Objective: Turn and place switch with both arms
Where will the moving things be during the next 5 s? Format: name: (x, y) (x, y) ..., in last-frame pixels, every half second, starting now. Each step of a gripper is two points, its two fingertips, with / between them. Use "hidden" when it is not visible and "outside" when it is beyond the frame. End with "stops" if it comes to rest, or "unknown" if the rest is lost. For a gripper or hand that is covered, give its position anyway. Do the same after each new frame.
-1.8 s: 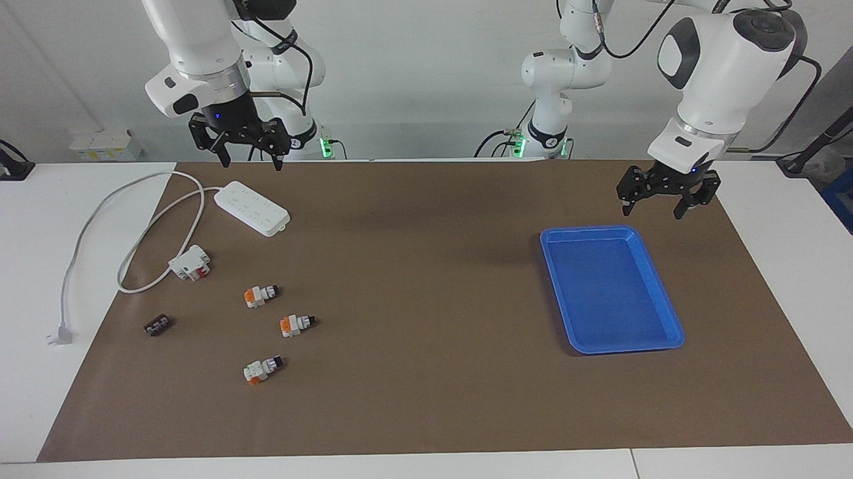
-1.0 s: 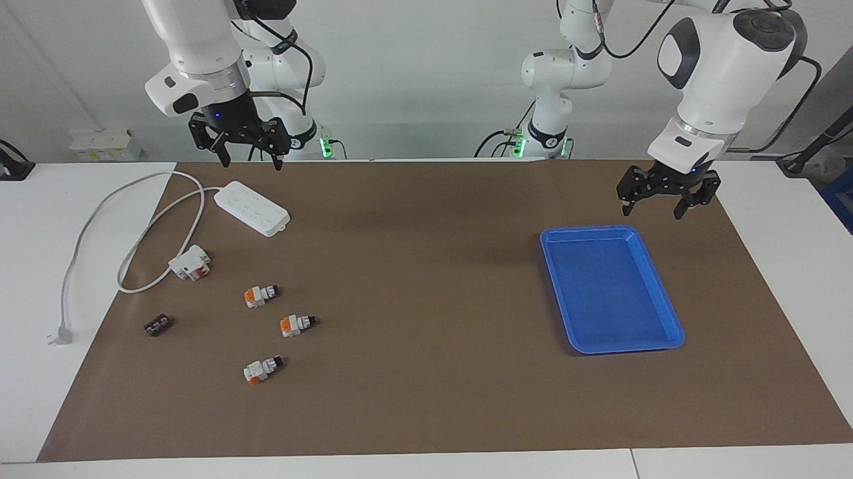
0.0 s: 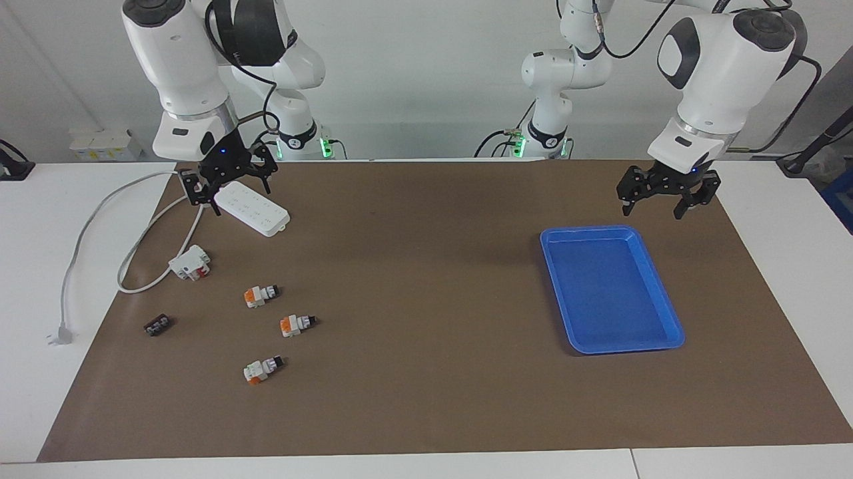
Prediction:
white and orange switch with black knob: (261, 295) (261, 295) (261, 295) (261, 295) (261, 295) (262, 295) (268, 290) (297, 277) (345, 257) (379, 241) (414, 226)
robot's left gripper: (629, 212)/(677, 215) (629, 212)/(677, 215) (628, 210)/(677, 212) (630, 210)/(678, 212) (630, 210)/(679, 212) (630, 210)/(679, 212) (631, 210)/(679, 212) (630, 210)/(679, 213) (619, 209)/(665, 213) (569, 206)/(602, 211) (515, 198)/(535, 204)
robot's right gripper: (220, 211)/(265, 192) (230, 238)/(255, 205) (244, 278)/(247, 243) (250, 302)/(241, 271) (250, 313)/(240, 283) (256, 311)/(249, 288) (261, 306)/(258, 293) (288, 294)/(287, 279) (338, 272)/(337, 257) (380, 251)/(379, 236) (415, 234)/(414, 220)

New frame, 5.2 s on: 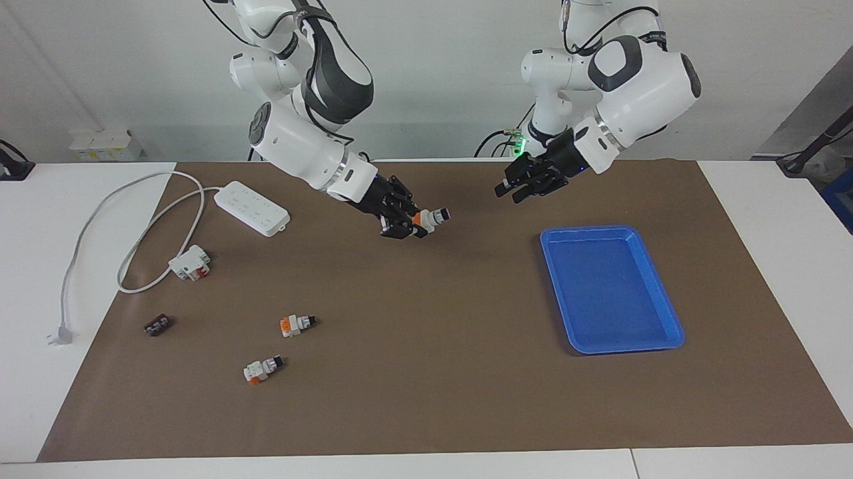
robot's left gripper: (498, 194)/(514, 200) (454, 199)/(464, 203) (455, 202)/(463, 205) (463, 205)/(469, 208) (461, 209)/(466, 211) (454, 207)/(458, 209) stops

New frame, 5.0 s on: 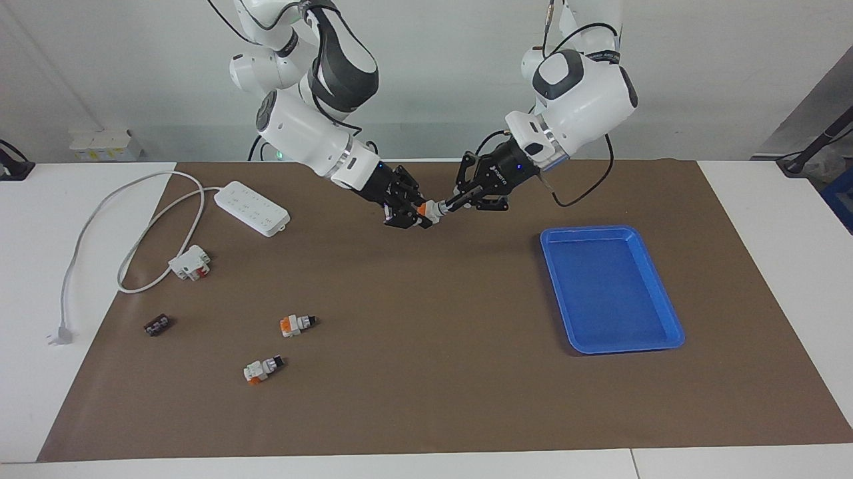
white and orange switch with black knob: (435, 210) (435, 212) (440, 222) (464, 235) (509, 247) (581, 256) (616, 252) (605, 270) (585, 281) stops
robot's left gripper: (449, 205)/(452, 209) (448, 205)/(450, 208) (452, 212)/(455, 216) (476, 225)/(479, 228) (519, 237)/(523, 239) (594, 245)/(598, 247) (628, 240)/(632, 241) (623, 235)/(654, 241) (629, 214)/(672, 222) (611, 196)/(659, 202) (612, 197)/(659, 200)
robot's right gripper: (430, 225)/(431, 211) (429, 225)/(430, 211) (427, 221)/(429, 197) (398, 221)/(405, 191) (334, 220)/(351, 188) (299, 225)/(327, 194) (287, 226)/(326, 198) (279, 230)/(319, 203) (225, 228)/(276, 207) (201, 195)/(253, 189) (209, 174)/(256, 177)

